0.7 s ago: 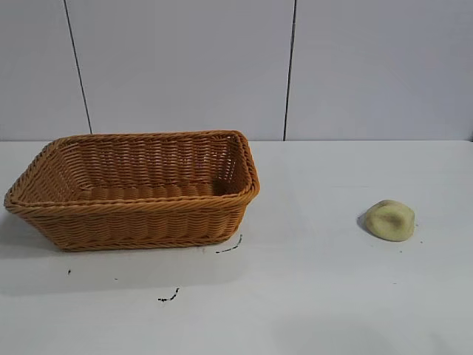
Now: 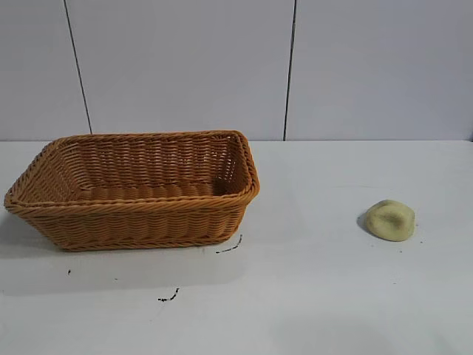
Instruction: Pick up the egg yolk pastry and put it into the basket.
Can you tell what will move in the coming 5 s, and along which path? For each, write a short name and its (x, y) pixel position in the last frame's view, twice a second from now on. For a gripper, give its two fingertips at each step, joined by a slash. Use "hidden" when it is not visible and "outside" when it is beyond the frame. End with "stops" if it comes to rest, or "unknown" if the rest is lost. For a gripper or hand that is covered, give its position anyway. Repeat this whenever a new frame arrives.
pale yellow egg yolk pastry: (390, 220) (390, 220) (390, 220) (390, 220) (390, 220) (391, 220) (395, 213) (408, 171) (364, 154) (275, 156) (187, 157)
black robot gripper: outside outside (458, 126)/(472, 129) (427, 151)/(466, 153) (380, 191)/(453, 194) (367, 224)/(431, 230) (385, 218)/(416, 220) (400, 178)/(428, 173) (357, 161)/(382, 154) (269, 164)/(292, 156) (181, 166)/(201, 158)

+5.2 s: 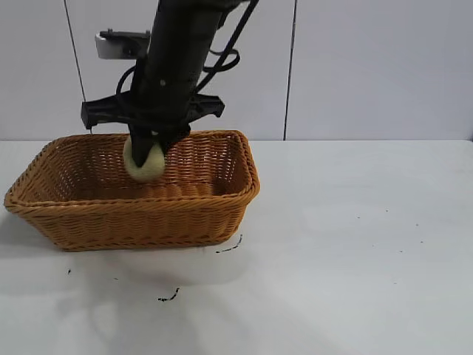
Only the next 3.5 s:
pale yellow egg yolk pastry: (144, 158) (148, 183) (151, 196) stops
black robot gripper: (139, 167)/(157, 159) (121, 155)/(172, 147) (151, 124)/(214, 118) (255, 89)/(313, 86) (350, 73)/(406, 73) (400, 56)/(455, 56) (467, 42)/(472, 44) outside

